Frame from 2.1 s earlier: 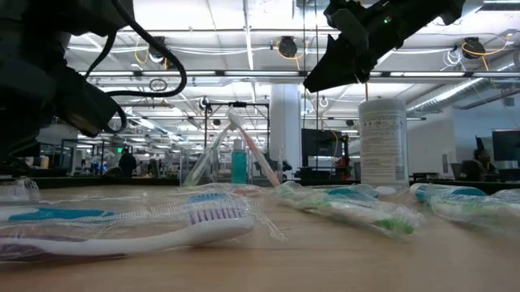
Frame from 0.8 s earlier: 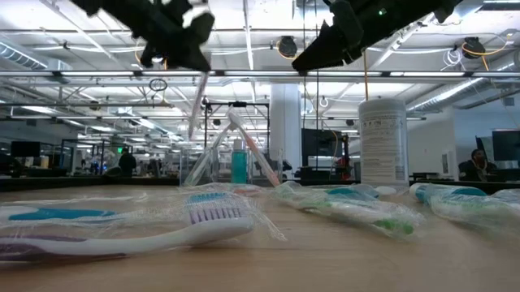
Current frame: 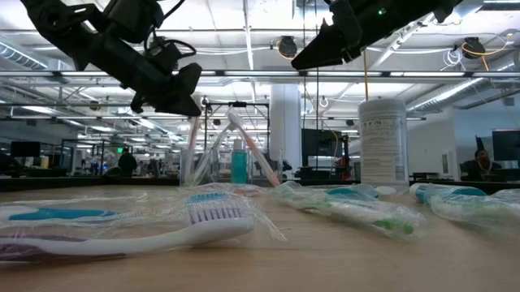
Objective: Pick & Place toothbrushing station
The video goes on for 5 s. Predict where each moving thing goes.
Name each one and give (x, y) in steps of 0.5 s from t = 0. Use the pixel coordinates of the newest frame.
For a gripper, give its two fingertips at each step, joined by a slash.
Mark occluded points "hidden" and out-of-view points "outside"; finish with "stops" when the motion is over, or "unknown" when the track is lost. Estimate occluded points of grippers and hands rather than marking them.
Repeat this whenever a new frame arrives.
small blue mouthwash bottle: (351, 195) (351, 195) (351, 195) (351, 195) (351, 195) (351, 195) (350, 195) (349, 195) (337, 185) (281, 136) (225, 88)
green and white wrapped toothbrush: (348, 211) (348, 211) (348, 211) (348, 211) (348, 211) (348, 211) (345, 211) (339, 210) (334, 210) (331, 210) (327, 209)
robot's left gripper: (199, 114)/(201, 113) (199, 122)/(202, 121) (198, 122)/(206, 120) (195, 124)/(203, 123) (193, 106)/(200, 101) (193, 106)/(200, 100) (193, 106)/(200, 100) (193, 106)/(200, 100) (193, 107)/(199, 101) (193, 106)/(199, 101) (186, 78)/(191, 72)
robot's right gripper: (293, 65)/(296, 67) (293, 65)/(296, 66) (294, 65)/(296, 67) (303, 85)/(303, 84) (361, 96)/(341, 100) (363, 155)/(342, 157) (368, 180)/(350, 181) (379, 191)/(357, 194) (369, 191)/(356, 192) (307, 147)/(297, 148) (247, 78)/(241, 77)

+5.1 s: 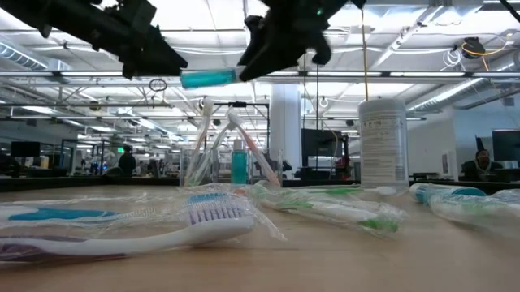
small blue mouthwash bottle: (214, 78) (234, 125) (236, 128) (235, 135) (234, 142) (224, 161) (219, 162) stops
robot's right gripper: (244, 83)/(240, 80) (256, 115)/(250, 108) (259, 119)/(253, 112) (257, 128)/(251, 121) (254, 132)/(247, 124) (254, 132)/(245, 121) (254, 119)/(253, 110) (299, 120)/(299, 115) (397, 136)/(400, 135) outside outside

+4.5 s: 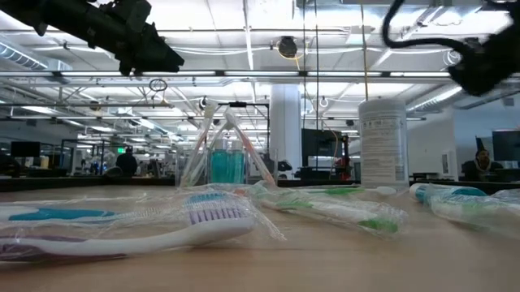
purple wrapped toothbrush: hidden hidden hidden hidden (417, 99) (310, 67) (275, 92) (271, 124) (270, 134) (260, 142) (253, 145)
robot's left gripper: (180, 69)/(185, 63) (182, 64)/(186, 58) (182, 64)/(186, 58) (182, 63)/(186, 57) (182, 63)/(187, 56) (182, 63)/(187, 56) (182, 63)/(187, 56) (182, 63)/(186, 57) (182, 64)/(186, 57) (183, 64)/(187, 56) (181, 66)/(177, 54)
robot's right gripper: outside outside outside outside (398, 86)/(398, 86) (293, 7)/(293, 7) (270, 85)/(270, 85) (271, 112)/(271, 112) (270, 123)/(272, 124) (270, 115)/(276, 118) (294, 102)/(300, 105)

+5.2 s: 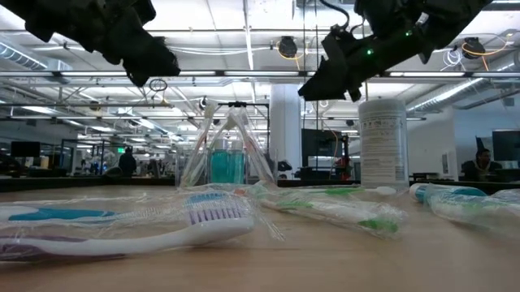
blue wrapped toothbrush: (102, 213) (102, 213) (102, 213) (101, 213) (100, 213) (106, 212) (143, 158) (180, 105) (209, 68) (203, 97) (197, 126)
robot's left gripper: (180, 72)/(174, 59) (189, 66)/(175, 45) (177, 108)/(155, 85) (172, 201)/(156, 183) (174, 224)/(152, 210) (176, 228)/(170, 223) (185, 135)/(184, 134) (214, 25)/(214, 25) (214, 46)/(214, 46) (201, 91)/(201, 90) (200, 100)/(201, 100)
robot's right gripper: (300, 92)/(305, 96) (301, 90)/(305, 93) (301, 90)/(305, 93) (300, 88)/(304, 93) (300, 87)/(304, 91) (300, 86)/(304, 91) (298, 82)/(302, 87) (297, 79)/(300, 84) (295, 75)/(299, 79) stops

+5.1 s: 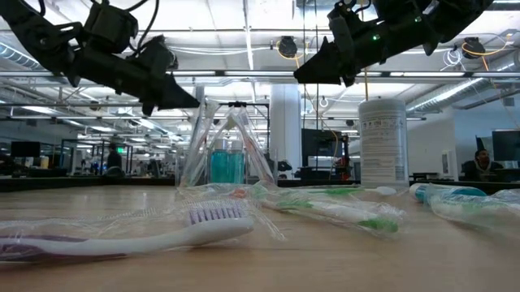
blue wrapped toothbrush: (196, 132) (188, 140) stops
green wrapped toothbrush: (338, 191) (338, 191) (338, 191) (338, 191) (338, 191) (336, 191) (329, 191) (315, 172) (292, 124) (283, 106) (287, 124)
robot's left gripper: (200, 104)/(200, 104) (193, 120)/(194, 119) (191, 119)/(195, 115) (188, 91)/(192, 85) (189, 84)/(191, 75) (189, 85)/(191, 76) (188, 88)/(191, 78) stops
robot's right gripper: (295, 75)/(299, 79) (295, 75)/(299, 79) (296, 81)/(300, 87) (296, 98)/(300, 100) (346, 139)/(338, 144) (367, 178)/(360, 175) (373, 206)/(367, 202) (349, 185)/(346, 182) (322, 102)/(319, 98) (311, 86)/(308, 83) (308, 105)/(304, 102)

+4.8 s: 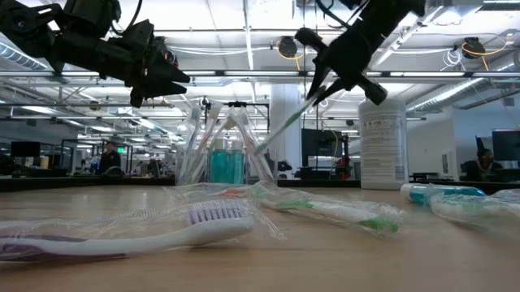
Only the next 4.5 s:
pink wrapped toothbrush: (201, 144) (201, 144) (196, 144) (191, 144) stops
small blue mouthwash bottle: (219, 162) (219, 162) (211, 162) (202, 162) stops
purple wrapped toothbrush: (253, 145) (253, 145) (248, 146) (242, 146) stops
blue wrapped toothbrush: (188, 144) (188, 144) (183, 145) (178, 147) stops
green wrapped toothbrush: (290, 121) (284, 130) (270, 133) (257, 137) (245, 134) (250, 137) (255, 140) stops
clear plastic organizer: (227, 167) (227, 167) (220, 167) (213, 167) stops
robot's right gripper: (313, 103)/(310, 100) (307, 111)/(303, 107) (286, 93)/(281, 82) (271, 113)/(268, 103) (252, 102)/(253, 92) (253, 107)/(258, 91) (280, 109)/(284, 90) (305, 100)/(316, 89) (304, 154)/(315, 154) (285, 188)/(296, 188)

